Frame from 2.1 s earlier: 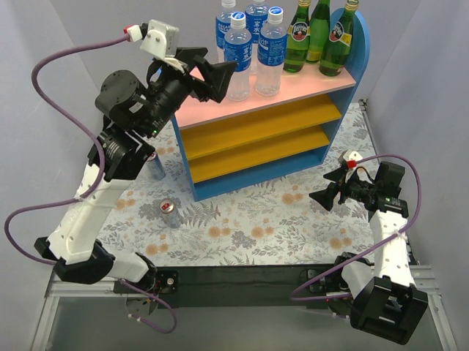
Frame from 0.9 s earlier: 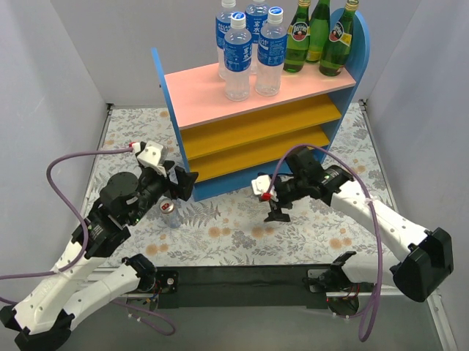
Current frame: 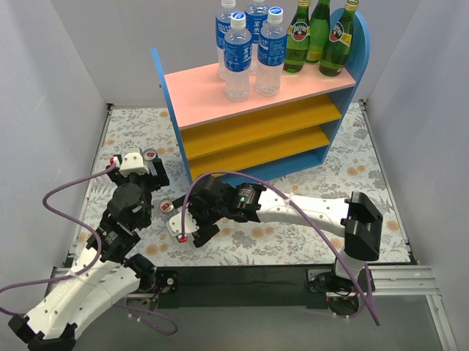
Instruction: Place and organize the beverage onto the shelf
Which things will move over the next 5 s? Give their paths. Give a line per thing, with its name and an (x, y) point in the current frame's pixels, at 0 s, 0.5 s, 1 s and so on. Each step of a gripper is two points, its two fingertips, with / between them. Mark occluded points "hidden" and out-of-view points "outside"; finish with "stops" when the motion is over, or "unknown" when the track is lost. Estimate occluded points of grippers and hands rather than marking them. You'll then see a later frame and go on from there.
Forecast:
blue and silver Red Bull can: (170, 214) (170, 214) hidden hidden hidden hidden (207, 223) (239, 211) (265, 199) (271, 200) (272, 199)
robot's left gripper: (130, 163)/(159, 159) (109, 152)/(133, 140) (109, 157)/(132, 143) (110, 160)/(133, 147) (110, 162)/(134, 149) (115, 163)/(139, 151) (147, 168)/(168, 165) (194, 189)/(208, 201) (226, 196)/(235, 216) (257, 195)/(266, 218) (268, 186)/(279, 206)
robot's right gripper: (196, 231)/(183, 206) (182, 226)/(175, 199) (171, 223)/(166, 196) (168, 218)/(165, 193) (164, 217)/(162, 200) (173, 222)/(170, 206) (202, 230)/(195, 214) (235, 215)/(231, 200) (262, 199)/(262, 183) (267, 200)/(269, 185) (269, 199)/(272, 183)

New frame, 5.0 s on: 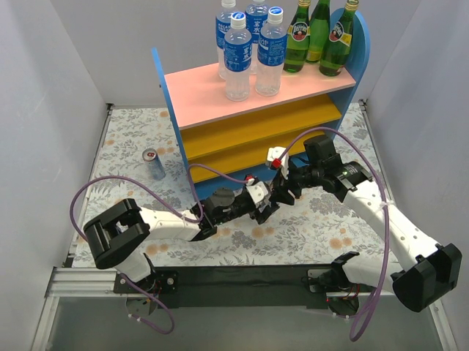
blue and silver Red Bull can: (272, 199) (273, 197) (273, 197) (274, 195) (274, 195) (271, 191) (262, 165) (249, 124) hidden hidden hidden
robot's left gripper: (268, 186)/(279, 206) (272, 189)/(280, 203) (272, 189)/(282, 205) (275, 184)/(286, 200) (275, 186)/(284, 200) (264, 191)/(273, 205) (265, 146)/(278, 162) (239, 103)/(259, 114) (215, 80)/(238, 86) (190, 62)/(212, 63) (184, 55)/(205, 54)
robot's right gripper: (269, 199)/(272, 183) (271, 196)/(274, 181) (271, 197)/(275, 181) (270, 198)/(274, 183) (269, 198)/(276, 179) (282, 193)/(291, 165) (308, 182)/(329, 165) (316, 178)/(339, 165) (318, 178)/(340, 167) stops

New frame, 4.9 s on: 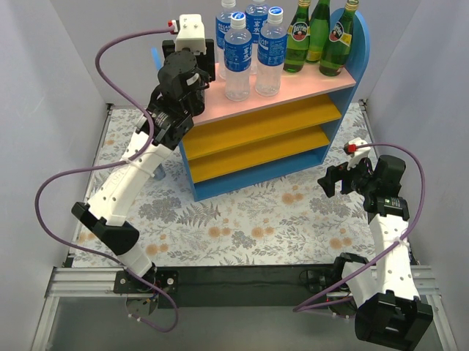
robot's left gripper: (182, 54)/(203, 54) (186, 54)/(206, 54) (179, 50)/(208, 48) (174, 42)/(205, 38) (139, 28)/(173, 22) (114, 70)/(147, 61) (101, 84)/(132, 72) (78, 106)/(100, 92) (127, 153)/(143, 143) (139, 156)/(159, 148) (143, 167)/(163, 161)
robot's right gripper: (319, 179)/(341, 169) (319, 181)/(340, 171) (319, 181)/(340, 171) (317, 183)/(338, 172) (316, 184)/(336, 173) (313, 188)/(332, 174) (312, 190)/(331, 176) (312, 191)/(330, 177) (311, 192)/(328, 178) stops

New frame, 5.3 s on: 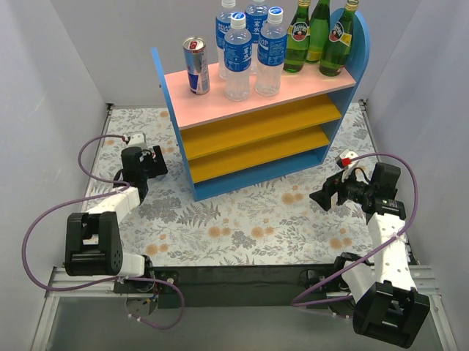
blue and silver Red Bull can: (154, 165) (154, 165) (155, 166) (162, 178) (178, 197) (199, 195) (215, 166) (226, 119) (221, 92) (216, 87) hidden
robot's left gripper: (143, 167)/(163, 162) (143, 158)/(160, 155) (146, 160)/(160, 158) (153, 169)/(168, 168) (173, 187)/(186, 194) (198, 186)/(206, 199) (218, 155)/(224, 172) (224, 96)/(236, 110) (213, 77)/(230, 84) (202, 69)/(221, 72) (215, 78)/(236, 83)

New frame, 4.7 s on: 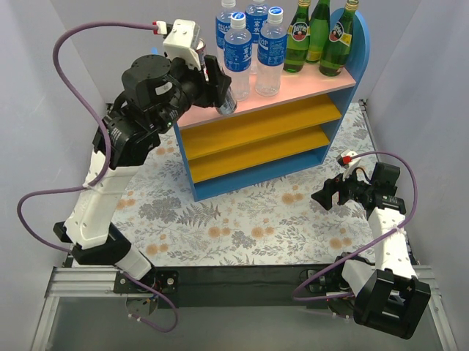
blue and silver Red Bull can: (218, 86) hidden hidden hidden hidden hidden hidden (203, 78) stops
robot's left gripper: (209, 74)/(229, 78) (207, 76)/(230, 81) (191, 70)/(215, 73) (198, 73)/(221, 76) (196, 72)/(219, 75) (194, 72)/(216, 74) (192, 70)/(214, 72) stops

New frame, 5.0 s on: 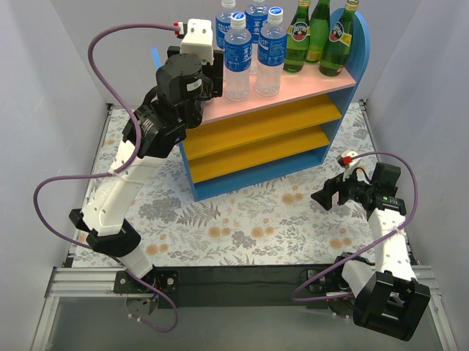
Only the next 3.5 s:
robot's left gripper: (190, 67)/(213, 69) (190, 65)/(214, 66) (187, 64)/(215, 65) (179, 58)/(212, 59) (181, 90)/(205, 108) (216, 198)/(228, 217) (180, 184)/(204, 188) (136, 182)/(162, 173)
robot's right gripper: (312, 194)/(328, 181) (312, 194)/(328, 181) (312, 194)/(328, 181) (312, 194)/(328, 181) (323, 187)/(345, 174) (358, 172)/(390, 173) (367, 175)/(399, 181) (367, 176)/(399, 183)

